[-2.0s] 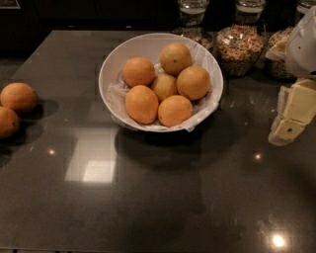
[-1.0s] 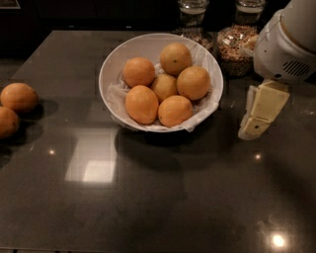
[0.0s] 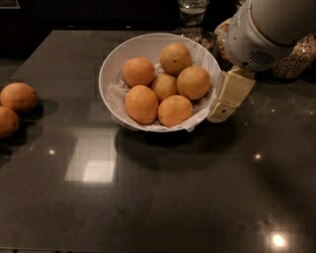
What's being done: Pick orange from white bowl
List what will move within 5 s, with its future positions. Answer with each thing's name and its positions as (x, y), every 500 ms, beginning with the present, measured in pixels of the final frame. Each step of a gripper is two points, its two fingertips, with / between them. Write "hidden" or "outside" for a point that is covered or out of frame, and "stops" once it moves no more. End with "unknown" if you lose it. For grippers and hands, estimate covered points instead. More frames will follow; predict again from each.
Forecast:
robot gripper: (213, 119)/(216, 33) (192, 112)/(198, 31) (170, 105)/(180, 30) (151, 98)/(165, 28) (137, 91)/(154, 26) (130, 87)/(147, 24) (130, 85)/(147, 25) (134, 81)/(146, 33) (136, 83)/(146, 39) (134, 84)/(142, 46) (130, 85)/(137, 50)

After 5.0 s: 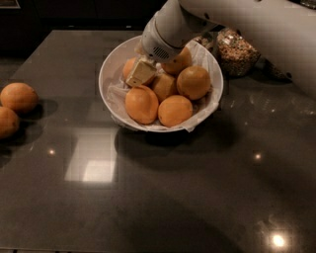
orange: (139, 72) (139, 72) (140, 71) (141, 71) (140, 71) (140, 71) (139, 71) (139, 71) (140, 71) (141, 69) (139, 60)
robot gripper: (130, 85)/(137, 50) (129, 85)/(136, 51) (128, 85)/(136, 51) (128, 85)/(137, 52) (127, 85)/(136, 52) (127, 86)/(136, 52) (126, 86)/(135, 53) (127, 85)/(136, 55) (127, 85)/(136, 55) (128, 82)/(136, 51) (129, 70)/(135, 39)

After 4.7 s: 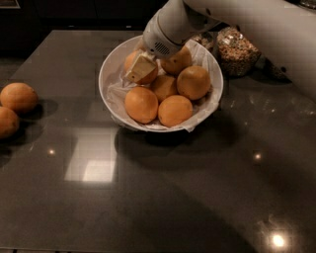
orange: (141, 67) (138, 57) (148, 66) (156, 94) (153, 108) stops
robot gripper: (129, 79)/(136, 48) (128, 65)/(134, 34) (140, 51)/(142, 30) (152, 40)/(151, 31) (152, 37)/(151, 31) (152, 43)/(153, 29) (151, 59)/(159, 25) (159, 92)/(183, 21) (158, 99)/(181, 26) (159, 120)/(183, 38) (159, 137)/(183, 50)

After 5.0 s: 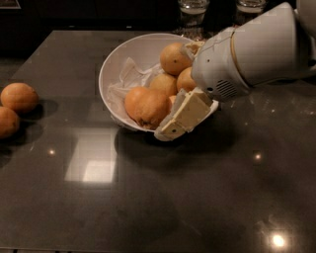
orange: (153, 108) (153, 108) (153, 108) (153, 108) (153, 108) (153, 109) (153, 109) (152, 109) (152, 93) (156, 71) (159, 65)
robot gripper: (159, 137)/(183, 50) (152, 125)/(168, 66) (148, 124)/(160, 74) (145, 128)/(156, 79) (142, 132)/(152, 84) (141, 130)/(149, 86) (140, 126)/(148, 88) (140, 125)/(148, 89) (139, 110)/(146, 72) (143, 88)/(148, 49) (146, 82)/(151, 42)

